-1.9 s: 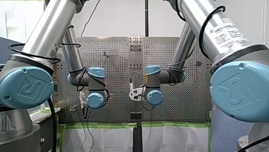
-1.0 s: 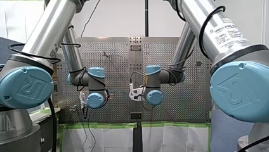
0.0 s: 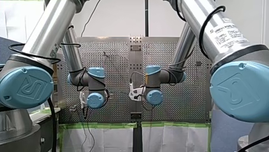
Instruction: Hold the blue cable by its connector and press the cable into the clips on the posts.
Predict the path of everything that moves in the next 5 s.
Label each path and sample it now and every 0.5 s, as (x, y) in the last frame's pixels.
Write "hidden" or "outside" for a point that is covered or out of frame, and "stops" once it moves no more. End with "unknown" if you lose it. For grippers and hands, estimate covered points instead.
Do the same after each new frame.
blue cable: (93, 107) (93, 107) (93, 108) (93, 109) (92, 112) (91, 113) (90, 108) (88, 103) (87, 98) (86, 94) (85, 91)
robot's left gripper: (106, 93) (106, 93) (106, 92) (106, 92) (102, 98) (102, 99) (100, 94) (99, 84) (100, 69) (102, 60) (98, 50)
robot's right gripper: (143, 90) (143, 90) (143, 90) (144, 98) (144, 98) (144, 98) (146, 91) (141, 74) (135, 65) (132, 62) (130, 60)

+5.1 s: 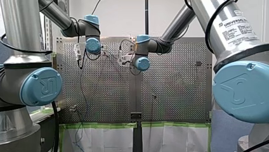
robot's left gripper: (97, 50) (94, 56) (96, 56) (96, 54) (97, 52) (97, 56) (99, 55) (98, 54) (97, 56) (97, 57) (95, 60)

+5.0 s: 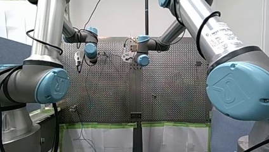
blue cable: (88, 91) (89, 90) (87, 89) (94, 89) stops
robot's left gripper: (95, 60) (96, 58) (98, 52) (101, 53) (101, 51) (101, 51) (103, 50) (110, 51) (111, 53) (113, 51) (113, 51)

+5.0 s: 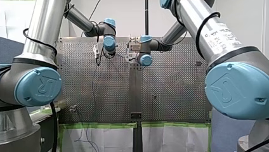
blue cable: (94, 89) (95, 89) (96, 89) (95, 89) (94, 87) (94, 85) (95, 83) (95, 81) (97, 81) (98, 81) (99, 81)
robot's left gripper: (113, 51) (113, 51) (115, 51) (118, 56) (121, 62) (126, 72) (131, 79) (135, 83) (141, 90) (145, 92) (145, 98)
robot's right gripper: (135, 56) (135, 57) (136, 57) (139, 63) (145, 71) (151, 75) (153, 78) (159, 83) (163, 89) (167, 95) (169, 98)

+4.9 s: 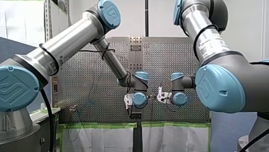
robot's left gripper: (145, 96) (146, 100) (147, 99) (150, 100) (149, 99) (151, 98) (150, 97) (149, 96) (149, 99) (148, 95) (147, 96)
robot's right gripper: (169, 98) (172, 96) (173, 98) (174, 98) (176, 96) (177, 95) (177, 94) (177, 96) (177, 95) (177, 93) (177, 93)

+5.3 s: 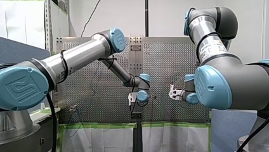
robot's left gripper: (146, 97) (145, 99) (148, 94) (153, 99) (154, 97) (154, 95) (154, 96) (153, 95) (150, 88) (145, 84) (140, 80)

